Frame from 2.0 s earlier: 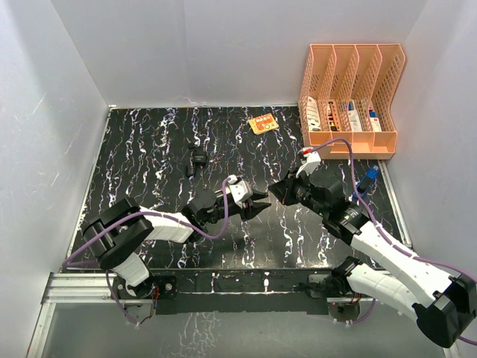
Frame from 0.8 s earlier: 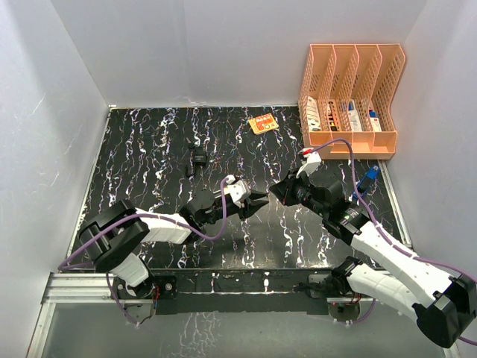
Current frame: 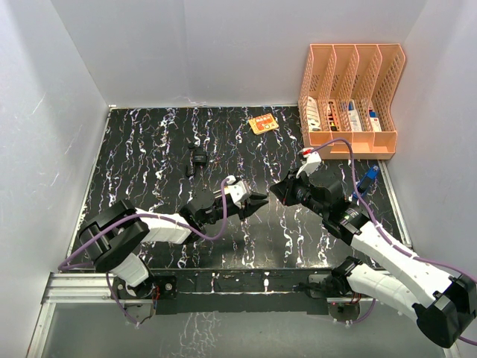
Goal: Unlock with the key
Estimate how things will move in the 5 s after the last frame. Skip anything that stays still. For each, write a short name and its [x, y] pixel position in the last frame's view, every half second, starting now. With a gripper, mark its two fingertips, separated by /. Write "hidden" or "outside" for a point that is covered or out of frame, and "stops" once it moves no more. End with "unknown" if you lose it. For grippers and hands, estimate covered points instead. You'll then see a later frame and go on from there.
robot's right gripper: [271, 187]/[271, 187] [271, 187]/[271, 187] [271, 187]/[271, 187] [272, 188]/[272, 188] [272, 188]/[272, 188] [274, 188]/[274, 188] [275, 188]/[280, 187] [278, 188]/[284, 186] [270, 193]/[276, 190] [267, 193]/[272, 190] [266, 192]/[268, 191]

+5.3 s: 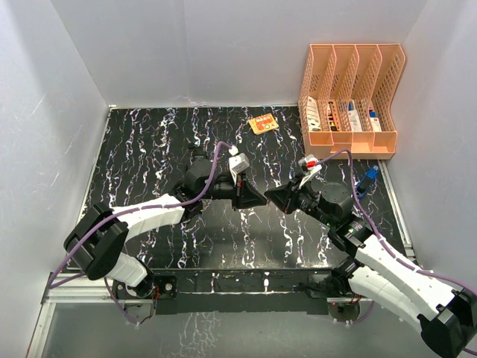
robot's left gripper: [267, 202]/[267, 202] [264, 197]/[266, 204] [237, 179]/[253, 192] [213, 185]/[233, 196] [217, 183]/[234, 195] [220, 185]/[234, 196] [222, 186]/[231, 193] stops

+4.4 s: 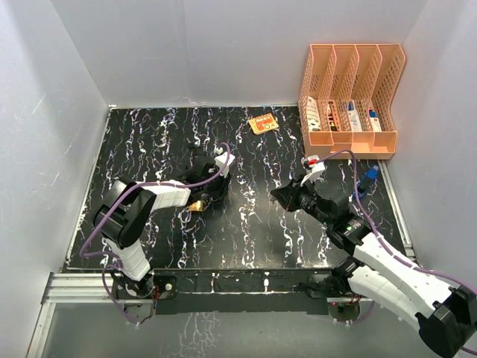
small metal key: [272, 198] [273, 198] [274, 198] [271, 196] [270, 196] [270, 194] [267, 192] stops
small brass padlock: hidden hidden hidden hidden hidden [231, 186] [230, 191] [234, 193] [239, 195] [243, 198] [246, 201]
robot's left gripper: [225, 187]/[229, 190] [225, 187]/[229, 190] [225, 189]/[229, 192] [224, 191]/[229, 194] [225, 192]/[229, 195] [230, 188]/[234, 191] [230, 190]/[234, 194] [234, 190]/[238, 195] [240, 194]/[243, 199] [245, 194]/[249, 199] [249, 197]/[252, 203]
robot's right gripper: [273, 190]/[273, 190] [274, 190]/[274, 190] [274, 189]/[274, 189] [271, 188]/[271, 188] [271, 189]/[272, 189] [271, 188]/[271, 188] [267, 184]/[268, 184] [264, 182]/[264, 182] [264, 183]/[264, 183] [264, 182]/[264, 182] [267, 181]/[267, 181]

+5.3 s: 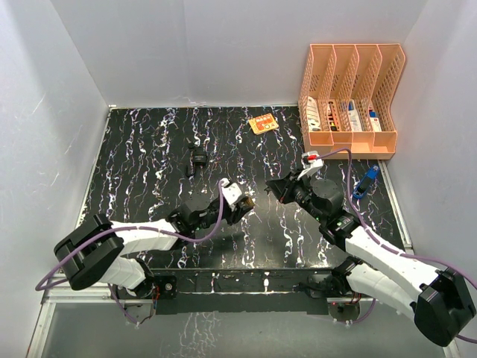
small brass padlock: [248, 203] [250, 201] [249, 200] [250, 199] [251, 198] [251, 197] [251, 197] [252, 197] [253, 195] stops
robot's left gripper: [251, 200]/[254, 206] [253, 199]/[256, 204] [251, 198]/[255, 203] [252, 197]/[256, 203] [252, 196]/[256, 201] [252, 194]/[256, 200] [253, 195]/[256, 201] [254, 194]/[257, 200] [254, 193]/[258, 199] stops

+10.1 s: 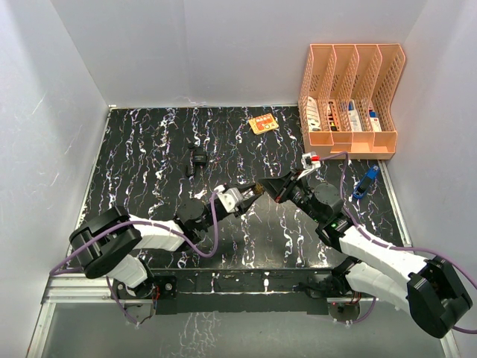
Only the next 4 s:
small metal key: [259, 186] [261, 184] [262, 183] hidden [251, 174] [257, 170] [260, 169] [250, 167] [231, 163]
small brass padlock: [257, 189] [259, 188] [259, 186] hidden [250, 179] [256, 175] [259, 174] [249, 172] [230, 168]
robot's left gripper: [258, 186]/[262, 192] [259, 183]/[263, 188] [258, 184]/[263, 189] [252, 184]/[258, 188] [248, 175]/[254, 176] [255, 176]/[261, 177] [259, 173]/[264, 173] [248, 170]/[254, 170] [227, 167]/[233, 167]
robot's right gripper: [260, 180]/[260, 180] [261, 176]/[261, 176] [262, 179]/[262, 179] [271, 170]/[281, 173] [272, 181]/[291, 185] [262, 187]/[281, 190] [255, 188]/[273, 190] [267, 184]/[286, 187] [278, 184]/[299, 187]

